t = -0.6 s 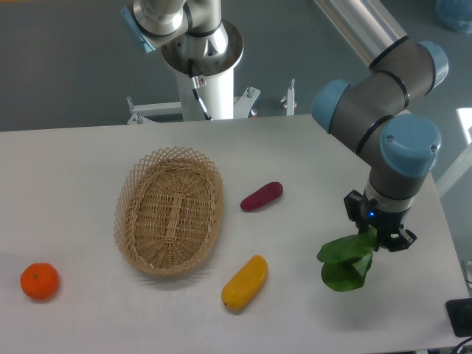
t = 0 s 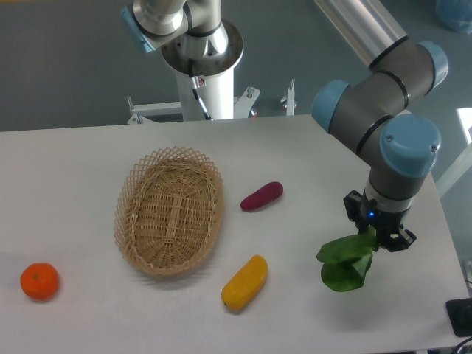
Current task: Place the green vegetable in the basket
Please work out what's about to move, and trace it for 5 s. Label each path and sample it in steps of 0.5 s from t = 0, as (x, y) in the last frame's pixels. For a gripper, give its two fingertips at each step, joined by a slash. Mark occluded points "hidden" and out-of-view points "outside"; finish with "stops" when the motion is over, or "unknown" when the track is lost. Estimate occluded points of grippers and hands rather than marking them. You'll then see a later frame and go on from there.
green bok choy: (355, 256) (332, 258) (302, 259) (241, 253) (185, 239) (172, 234) (167, 230) stops
gripper: (379, 247)/(362, 234) (369, 249)/(352, 236) (327, 253)/(311, 240) (263, 247)/(249, 233) (206, 233)/(195, 218) (194, 218)/(183, 202) (196, 224)/(175, 193) (239, 237)/(211, 207) (311, 252)/(279, 221) (370, 249)/(338, 216) (395, 249)/(363, 216)

